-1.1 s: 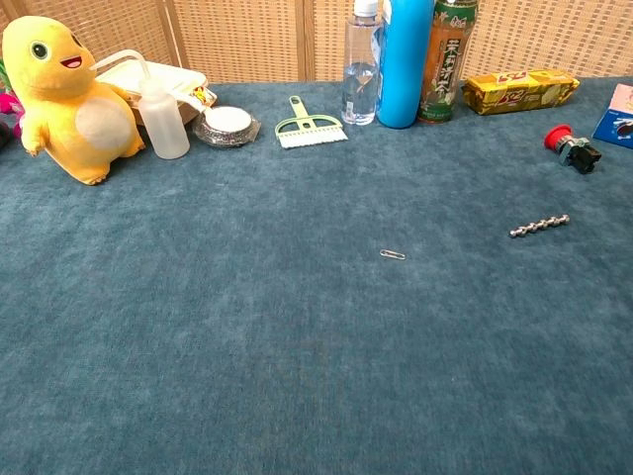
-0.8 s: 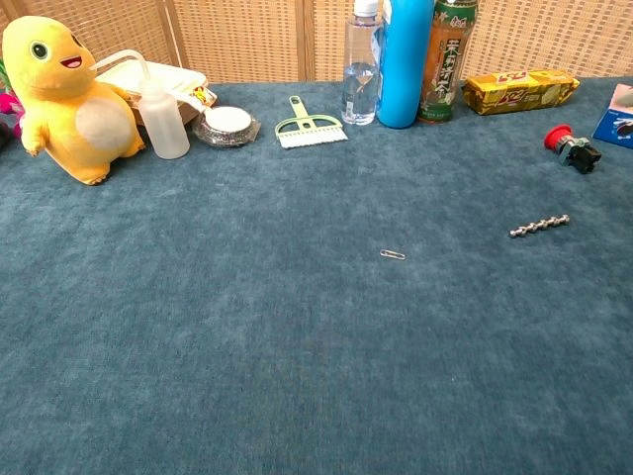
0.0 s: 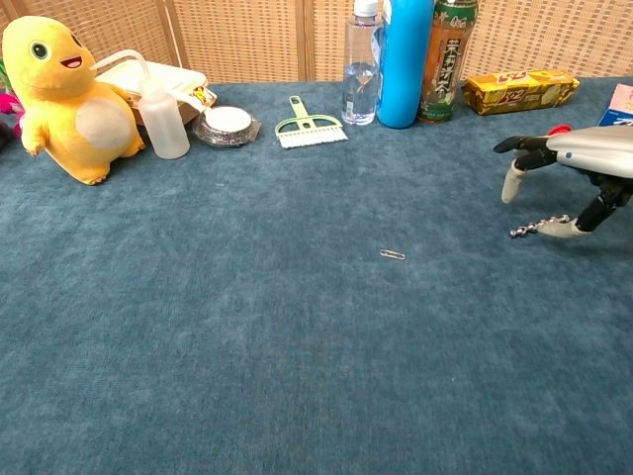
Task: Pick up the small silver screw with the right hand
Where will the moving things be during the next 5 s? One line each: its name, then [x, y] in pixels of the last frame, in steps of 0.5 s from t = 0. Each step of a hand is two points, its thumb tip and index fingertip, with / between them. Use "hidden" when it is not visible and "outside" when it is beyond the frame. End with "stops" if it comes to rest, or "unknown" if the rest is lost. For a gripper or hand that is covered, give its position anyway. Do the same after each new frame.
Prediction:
small silver screw: [540, 226] [540, 226] [540, 226] [540, 226] [540, 226] [540, 226] [540, 226] [538, 227] [521, 221] [484, 204] [425, 198]
right robot hand: [539, 229]/[506, 200] [540, 226]/[511, 204] [542, 231]/[520, 213] [538, 234]/[515, 217] [537, 234]/[519, 219] [537, 234]/[523, 221] [536, 232]/[525, 221] [534, 232]/[526, 223] [521, 226]/[512, 217] [493, 209]/[485, 199] [427, 197]/[417, 186]

